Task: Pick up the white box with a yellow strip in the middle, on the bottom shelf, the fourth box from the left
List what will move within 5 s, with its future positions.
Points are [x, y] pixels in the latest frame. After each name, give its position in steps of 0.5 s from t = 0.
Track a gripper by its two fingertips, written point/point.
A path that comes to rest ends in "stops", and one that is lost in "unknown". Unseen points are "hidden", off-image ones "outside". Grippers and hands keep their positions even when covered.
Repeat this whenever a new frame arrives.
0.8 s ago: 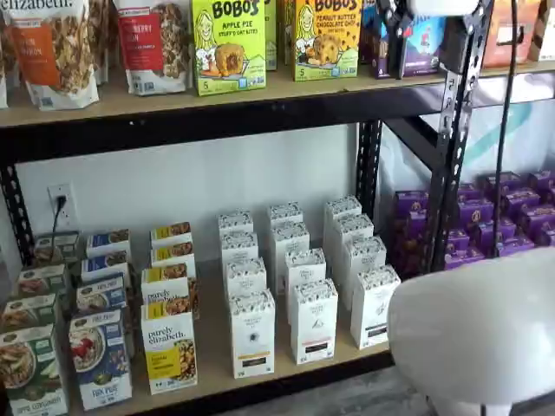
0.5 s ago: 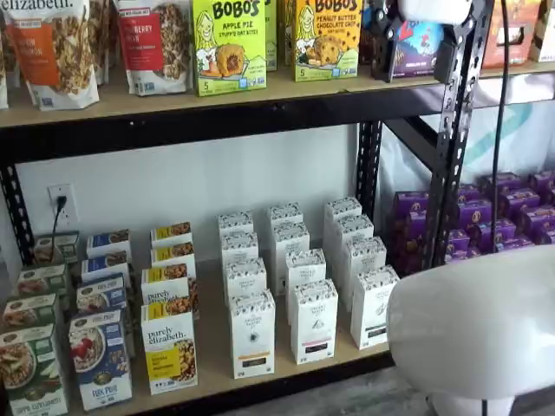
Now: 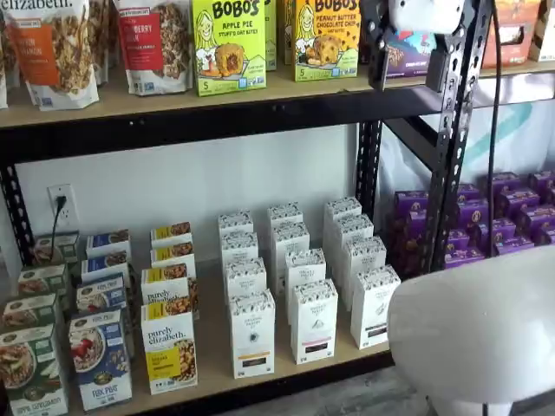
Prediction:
gripper: [378, 82]/[431, 84] [373, 94]/[425, 93] [363, 110]/[414, 106] [350, 133]/[400, 126] [340, 153]/[388, 146] [326, 175]/[374, 167] [315, 193]/[360, 185] [302, 198]/[346, 192] [295, 206]/[339, 203] [290, 215]/[333, 210] [286, 228]/[328, 222]

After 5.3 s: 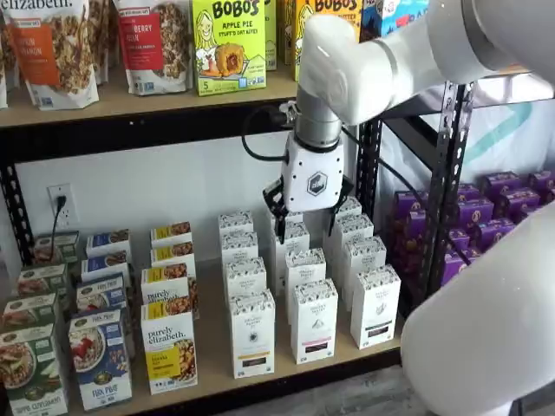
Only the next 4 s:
gripper: [284, 235]/[326, 227] [282, 249]/[322, 242] [279, 259]/[318, 252] [275, 265]/[312, 258] [271, 270]/[308, 263] [265, 272]/[301, 266] [261, 279]/[296, 272] [259, 286]/[293, 279] [255, 291]/[288, 284]

